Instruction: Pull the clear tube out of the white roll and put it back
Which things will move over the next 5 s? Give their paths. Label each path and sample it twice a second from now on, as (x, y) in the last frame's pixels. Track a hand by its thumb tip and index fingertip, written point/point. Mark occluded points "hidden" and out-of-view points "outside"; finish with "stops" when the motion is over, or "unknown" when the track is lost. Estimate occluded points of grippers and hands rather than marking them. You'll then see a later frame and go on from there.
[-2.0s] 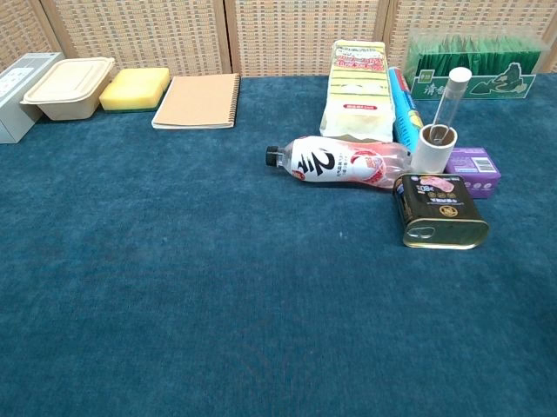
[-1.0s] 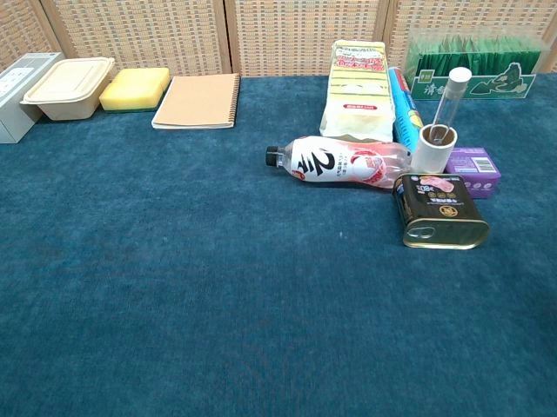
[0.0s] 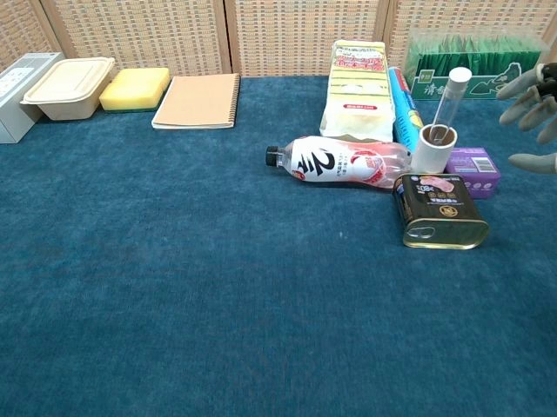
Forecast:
clear tube with white cap: (444, 119) (444, 119) (442, 120) (431, 124) (431, 126) (431, 126) (431, 126) (433, 126) (433, 126) (432, 125) (433, 119)
five-fingered robot hand: (509, 159)/(497, 96) (477, 151)/(468, 96) (453, 150)/(445, 103) (436, 157)/(430, 116) (434, 147)/(431, 109) (436, 142)/(433, 108) (419, 144)/(417, 112) (416, 142)/(419, 116) (418, 138)/(425, 116) (417, 136)/(426, 114) (416, 129)/(426, 107)

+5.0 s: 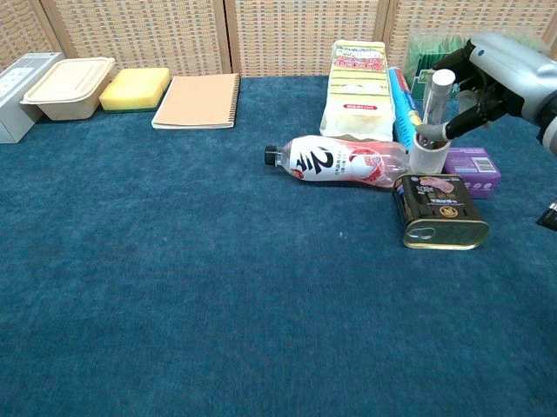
clear tube with white cap: (433, 119) (429, 107) (441, 81) (436, 75) (423, 63) (428, 50) (440, 30) (480, 16) (529, 45) (536, 33) hidden
five-fingered robot hand: (416, 129)/(426, 107) (413, 119)/(421, 96) (417, 90)/(432, 74) (411, 84)/(425, 70) (396, 70)/(412, 54) (399, 47)/(416, 30) (413, 21)/(432, 8) (442, 0)/(462, 0) outside outside outside

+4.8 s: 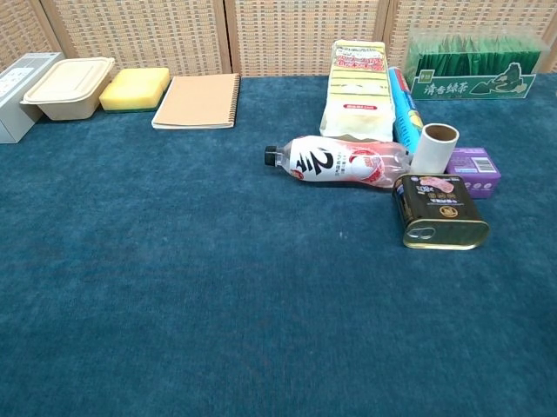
clear tube with white cap: hidden (551, 85) (549, 105) (543, 74) (470, 30) (455, 38) (458, 53) (457, 64) (452, 76) (428, 94) (431, 89)
five-fingered robot hand: outside (544, 16)/(555, 0) (538, 38)/(555, 13) (520, 25)/(550, 0) (448, 0)/(470, 0) (422, 15)/(448, 1) (425, 38)/(451, 22) (423, 57)/(447, 42) (416, 79)/(438, 66) (397, 97)/(413, 87) (401, 92)/(412, 83)

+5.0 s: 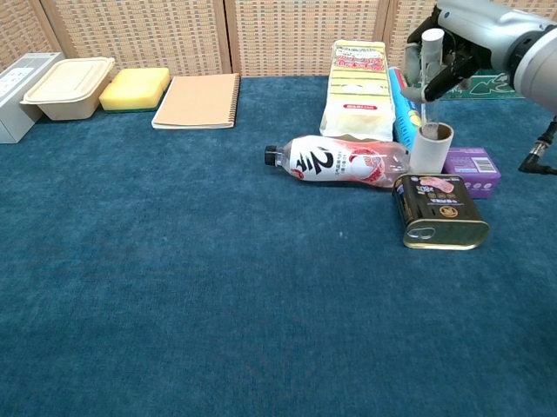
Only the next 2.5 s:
clear tube with white cap: (431, 89) (441, 86) (442, 96) (430, 97) stops
five-fingered robot hand: (401, 92)/(412, 83) (411, 88)/(412, 71) (415, 103)/(411, 69) (425, 110)/(413, 56) outside outside

